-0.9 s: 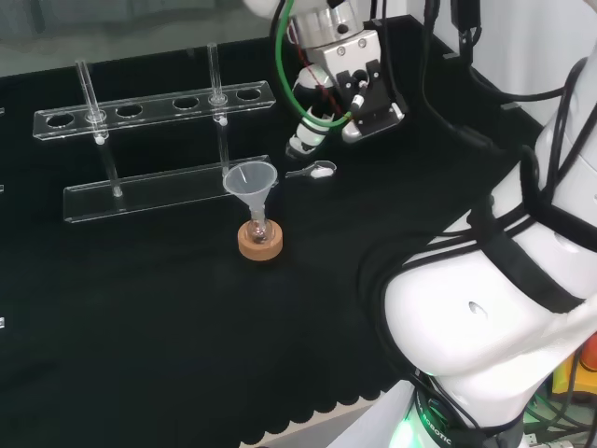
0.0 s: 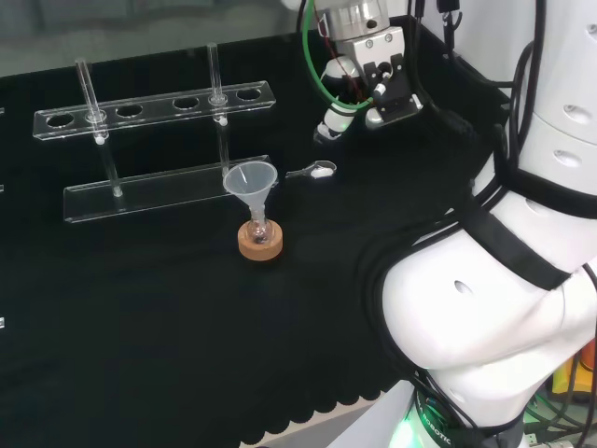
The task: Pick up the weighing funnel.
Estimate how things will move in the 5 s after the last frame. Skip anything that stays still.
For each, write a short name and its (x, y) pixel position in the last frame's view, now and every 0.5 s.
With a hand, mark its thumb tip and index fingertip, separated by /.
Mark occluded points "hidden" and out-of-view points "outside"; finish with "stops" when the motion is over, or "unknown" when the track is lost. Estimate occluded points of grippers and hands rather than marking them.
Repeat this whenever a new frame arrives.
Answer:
five-fingered robot hand: (318, 141)/(325, 99) (324, 139)/(331, 99) (331, 152)/(335, 115) (328, 159)/(332, 123) (327, 166)/(329, 132) (327, 171)/(328, 139) (326, 176)/(327, 143) (324, 177)/(325, 146) (320, 180)/(323, 149) (317, 182)/(321, 153) (316, 183)/(321, 155)

